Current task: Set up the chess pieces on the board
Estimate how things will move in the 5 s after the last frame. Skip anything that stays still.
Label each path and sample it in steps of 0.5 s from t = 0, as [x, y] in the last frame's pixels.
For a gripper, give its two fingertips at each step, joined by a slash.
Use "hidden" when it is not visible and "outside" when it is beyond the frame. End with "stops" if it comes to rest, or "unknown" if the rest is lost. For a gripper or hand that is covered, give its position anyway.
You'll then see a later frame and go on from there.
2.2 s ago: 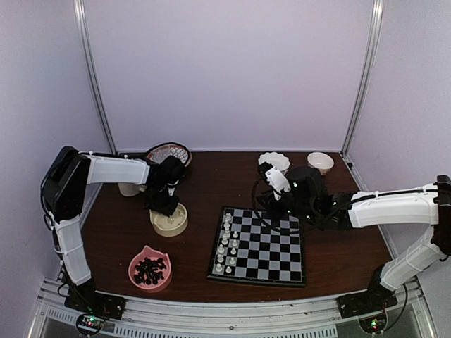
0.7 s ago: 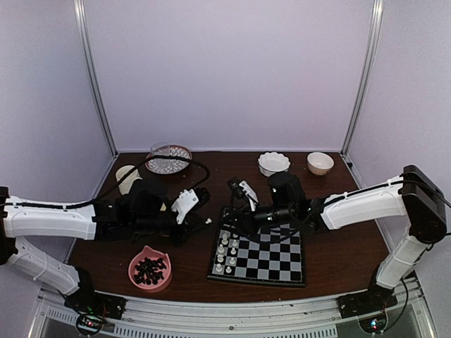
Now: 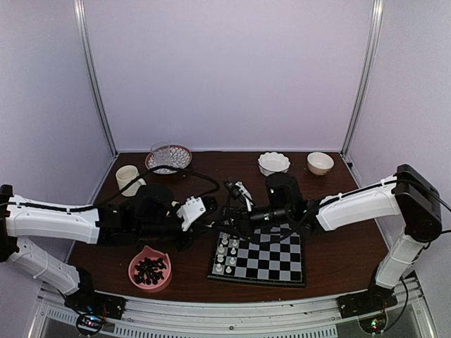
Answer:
white chess rook: [213, 225] hidden [220, 218] [225, 199] hidden hidden hidden hidden hidden [229, 210] [229, 210]
robot's left gripper: [209, 225]/[211, 230] [211, 228]/[212, 232] [204, 214]/[213, 231] [165, 191]/[181, 200] [160, 199]/[177, 207] [162, 200]/[178, 208] [162, 200]/[178, 208] [163, 202]/[179, 209] [167, 206]/[181, 211] [170, 213]/[182, 216] [174, 211]/[186, 214]
robot's right gripper: [213, 227]/[215, 225] [211, 227]/[212, 226] [222, 214]/[223, 213] [224, 197]/[226, 195] [231, 203]/[233, 202] [232, 207]/[234, 206] [228, 207]/[230, 205] [226, 209]/[231, 205] [223, 200]/[230, 195] [233, 183]/[240, 178] [236, 193]/[243, 189]

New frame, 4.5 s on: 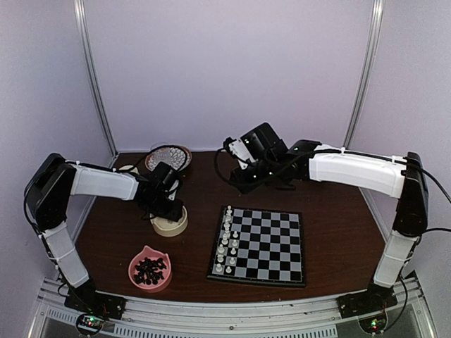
white chess pawn: hidden hidden [175, 218] [174, 219] [174, 218] hidden hidden hidden hidden [202, 210] [205, 213]
robot's left gripper: [170, 213]/[181, 216] [174, 211]/[186, 214] [170, 212]/[178, 214] [169, 209]/[180, 209] [168, 212]/[180, 210] [173, 210]/[185, 207] [167, 213]/[174, 211] [176, 216]/[179, 216] [183, 212]/[186, 214] [203, 216]/[205, 219] [204, 216]/[206, 219]
robot's right gripper: [232, 182]/[239, 177] [236, 192]/[243, 188] [238, 197]/[244, 193] [239, 194]/[245, 191] [239, 195]/[245, 191] [239, 195]/[245, 191] [239, 194]/[244, 191] [239, 197]/[244, 193] [230, 203]/[235, 199] [212, 208]/[216, 206] [209, 215]/[213, 213]

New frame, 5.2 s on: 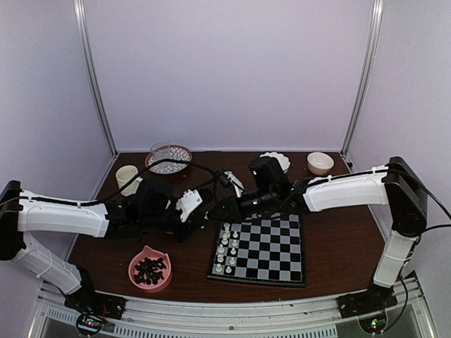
white chess pawn: [206, 215] hidden [208, 220] [211, 216] [211, 209] [211, 211] [211, 212] [220, 206] hidden hidden hidden
white chess pawn: [202, 227] [204, 229] hidden [210, 222] [208, 214] [208, 216] [209, 216] [207, 211] [194, 200] stops
robot's left gripper: [205, 218]/[207, 222] [207, 221]/[209, 225] [204, 214]/[212, 228] [201, 210]/[209, 222] [206, 215]/[210, 224] [207, 217]/[209, 222] [208, 221]/[208, 221] [205, 216]/[205, 217] [192, 204]/[193, 205] stops
robot's right gripper: [208, 216]/[212, 214] [207, 217]/[209, 216] [207, 215]/[208, 215] [215, 209]/[216, 208] [213, 203]/[214, 202] [212, 207]/[213, 206] [212, 208]/[213, 207] [221, 202]/[222, 202] [237, 211]/[238, 210] [240, 219]/[241, 218] [237, 223]/[238, 222]

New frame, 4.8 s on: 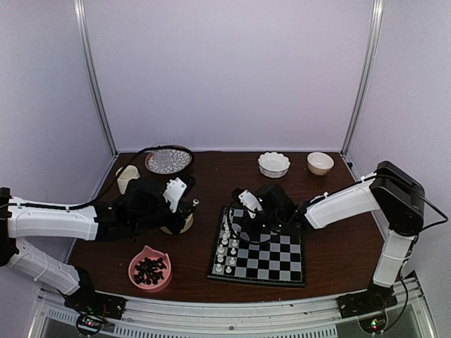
white chess pawn: [196, 202] [197, 204] [197, 205] [198, 206] [200, 208] [207, 214] [220, 221] [231, 231] hidden hidden hidden
robot's left gripper: [193, 207]/[194, 208] [194, 209]/[195, 210] [195, 210]/[195, 210] [195, 210]/[196, 211] [195, 210]/[196, 211] [208, 221]/[209, 221] [217, 226]/[217, 227] [226, 235]/[227, 236] [231, 243]/[231, 243] [231, 245]/[231, 246] [230, 247]/[231, 249]
robot's right gripper: [239, 223]/[240, 222] [235, 222]/[236, 222] [234, 224]/[236, 223] [234, 225]/[236, 223] [234, 224]/[236, 222] [231, 213]/[236, 206] [236, 233]/[240, 219] [235, 242]/[236, 226] [236, 244]/[235, 230] [236, 246]/[234, 235] [235, 246]/[234, 241]

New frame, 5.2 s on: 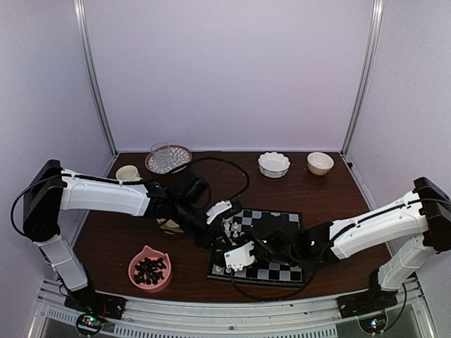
white chess pawn: hidden [223, 241] [219, 231] [211, 237] [207, 240] [204, 242] [210, 236] [215, 229] [241, 218] hidden [254, 231]
robot's left gripper: [230, 245]/[231, 249] [217, 233]/[220, 243] [199, 228]/[202, 246] [201, 230]/[203, 247] [203, 240]/[204, 247] [203, 242]/[204, 248] [203, 242]/[203, 245] [212, 229]/[212, 231] [239, 215]/[239, 217] [251, 227]/[252, 229] [254, 230]/[255, 231]
robot's right gripper: [235, 246]/[234, 241] [238, 235]/[238, 231] [225, 233]/[226, 228] [208, 243]/[208, 239] [204, 246]/[205, 242] [204, 247]/[205, 243] [205, 248]/[205, 242] [228, 230]/[232, 215] [270, 195]/[282, 187] [284, 188]/[297, 185] [289, 186]/[302, 185]

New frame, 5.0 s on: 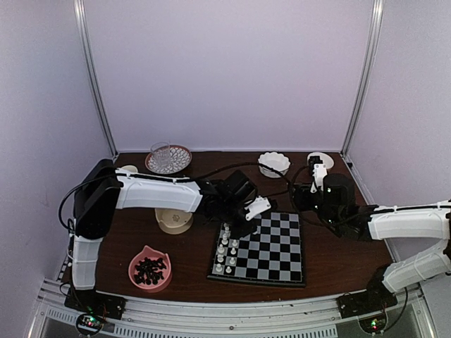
robot's left gripper: [254, 230]/[255, 232] [248, 223]/[253, 234] [214, 190]/[232, 207] [159, 193]/[184, 201] [146, 194]/[173, 200] stops
robot's right gripper: [289, 186]/[303, 185] [291, 187]/[315, 189] [278, 176]/[304, 179] [256, 198]/[270, 194] [249, 228]/[258, 222] [251, 232]/[257, 228] [251, 232]/[255, 229] [251, 230]/[254, 228] [250, 224]/[252, 223] [244, 216]/[246, 215] [240, 217]/[242, 216]

